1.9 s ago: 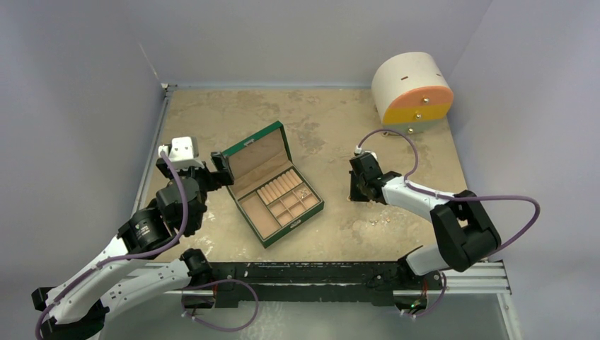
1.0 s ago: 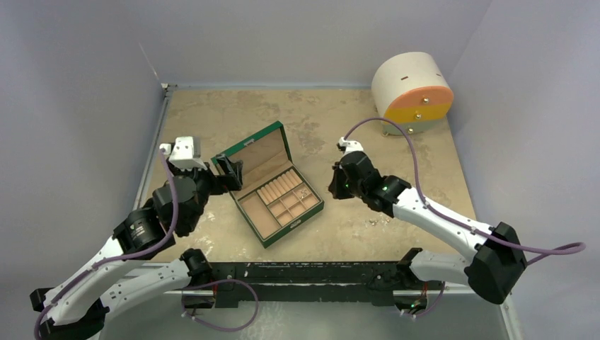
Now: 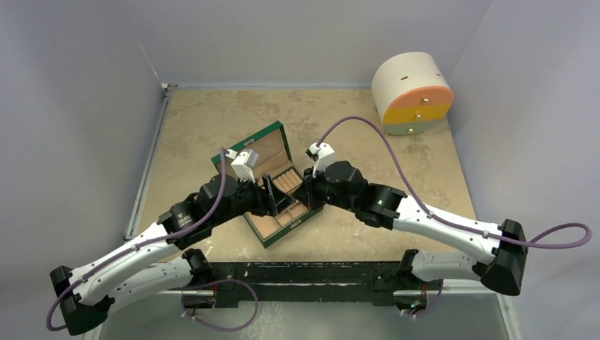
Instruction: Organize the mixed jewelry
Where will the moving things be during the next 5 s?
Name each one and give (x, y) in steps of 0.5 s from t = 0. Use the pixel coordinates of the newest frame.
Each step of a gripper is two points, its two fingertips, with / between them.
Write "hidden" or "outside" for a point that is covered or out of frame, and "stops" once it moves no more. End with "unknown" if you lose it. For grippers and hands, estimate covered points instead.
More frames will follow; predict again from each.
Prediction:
small gold ring: hidden (296, 194) (299, 195) (299, 195) (301, 197) (301, 202) (300, 216) (296, 220) stops
robot's left gripper: (279, 197)/(294, 199) (289, 196)/(296, 196) (295, 194)/(298, 194) (298, 196)/(299, 196) (297, 195)/(298, 195) (298, 200)/(299, 200) (298, 211)/(298, 212) (294, 216)/(294, 217) stops
robot's right gripper: (294, 193)/(294, 193) (298, 192)/(298, 192) (301, 194)/(301, 194) (302, 194)/(302, 194) (303, 195)/(305, 194) (306, 210)/(315, 200) (303, 221)/(308, 209) (297, 220)/(298, 214) stops

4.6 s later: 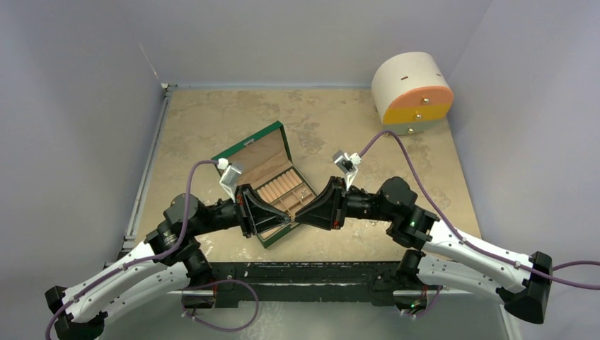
small gold ring: (292, 219) (292, 219) (293, 217) hidden hidden hidden hidden hidden hidden hidden (283, 184)
robot's left gripper: (291, 217)/(291, 217) (291, 217)/(291, 217) (285, 208)/(289, 216) (248, 186)/(262, 191) (219, 180)/(241, 183) stops
robot's right gripper: (295, 217)/(295, 215) (294, 216)/(294, 216) (295, 213)/(295, 213) (291, 190)/(291, 190) (286, 181)/(286, 181) (284, 181)/(284, 181) (282, 180)/(282, 180) (283, 183)/(283, 183) (281, 184)/(282, 183) (284, 181)/(291, 178) (326, 182)/(334, 181)

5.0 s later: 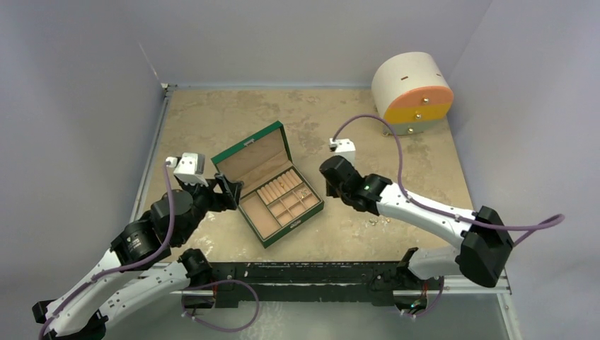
robot's right gripper: (329, 183)/(337, 182) (367, 198)/(373, 199) (371, 199)/(376, 201) (372, 201)/(376, 203) (370, 204)/(375, 206) (363, 203)/(367, 204) (352, 199)/(355, 200) (349, 201)/(349, 201) (343, 209)/(344, 209) (341, 203)/(345, 203) (337, 203)/(341, 203)

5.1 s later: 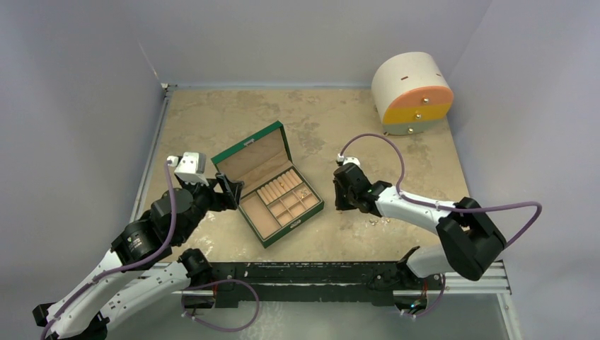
robot's left gripper: (217, 179)/(242, 181) (217, 179)/(242, 181) (218, 179)/(243, 181) (218, 179)/(243, 181) (218, 179)/(243, 181) (218, 179)/(243, 181) (218, 179)/(243, 181) (218, 179)/(243, 181) (218, 179)/(243, 181) (224, 180)/(248, 184) (243, 185)/(264, 189)
robot's right gripper: (336, 203)/(340, 202) (337, 205)/(339, 205) (344, 208)/(346, 208) (347, 214)/(348, 215) (345, 213)/(348, 214) (344, 213)/(347, 214) (345, 213)/(347, 214) (344, 212)/(345, 212) (345, 214)/(345, 214) (345, 211)/(345, 211) (328, 189)/(328, 189)

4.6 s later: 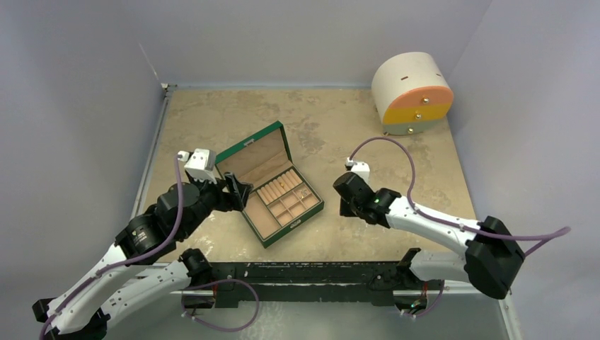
small gold ring: hidden hidden hidden (283, 193) (283, 193) (283, 194) (283, 201) (286, 210) stops
robot's left gripper: (228, 180)/(251, 184) (250, 186)/(269, 190) (270, 193)/(282, 194) (278, 192)/(283, 192) (281, 192)/(283, 192) (281, 192)/(282, 192) (281, 199)/(281, 199) (285, 210)/(285, 211) stops
robot's right gripper: (344, 207)/(344, 207) (320, 187)/(320, 187) (292, 193)/(292, 193) (286, 193)/(286, 193) (286, 190)/(286, 190) (285, 192)/(287, 191) (290, 206)/(296, 200) (288, 208)/(291, 202) (288, 218)/(289, 212) stops

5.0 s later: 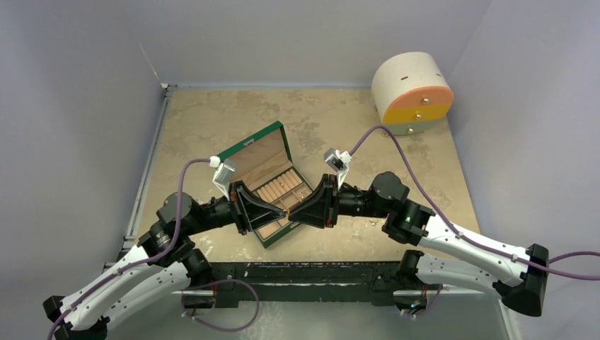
robot's left gripper: (285, 212)/(285, 212) (284, 212)/(285, 213) (284, 212)/(284, 213) (284, 210)/(284, 212) (256, 188)/(269, 198) (222, 178)/(247, 183) (215, 178)/(240, 181) stops
robot's right gripper: (289, 215)/(289, 213) (288, 214)/(288, 211) (287, 213)/(287, 211) (287, 212)/(287, 212) (289, 192)/(289, 192) (293, 182)/(293, 182) (282, 182)/(282, 182) (279, 184)/(279, 184) stops

